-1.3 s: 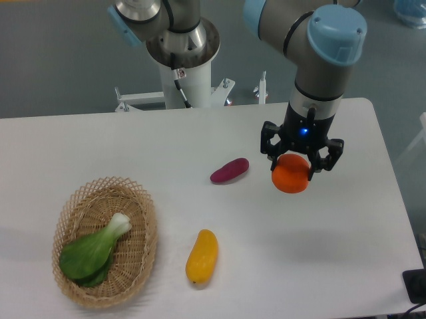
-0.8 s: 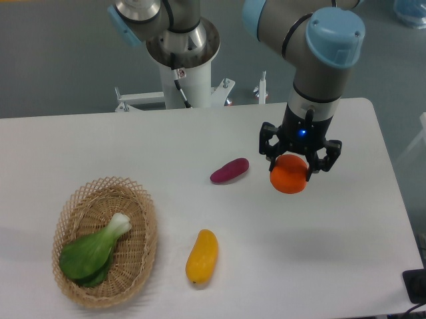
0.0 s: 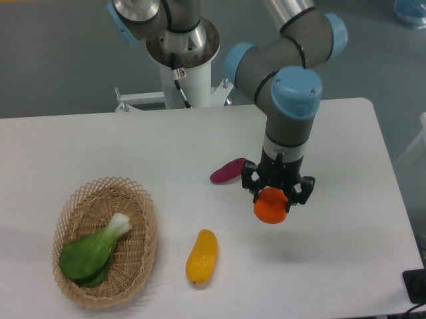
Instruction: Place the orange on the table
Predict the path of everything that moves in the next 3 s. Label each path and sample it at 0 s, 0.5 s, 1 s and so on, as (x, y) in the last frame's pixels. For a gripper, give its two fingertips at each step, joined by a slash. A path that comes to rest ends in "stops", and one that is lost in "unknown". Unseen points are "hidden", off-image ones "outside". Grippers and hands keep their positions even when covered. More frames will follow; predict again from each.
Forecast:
orange: (271, 205) (261, 212) (251, 218) (246, 223) stops
gripper: (286, 210)/(256, 202) (272, 218)/(246, 206) (262, 222)/(238, 211) (257, 226)/(233, 216) (263, 226)/(229, 213) (273, 223)/(236, 211) (292, 214)/(253, 202)

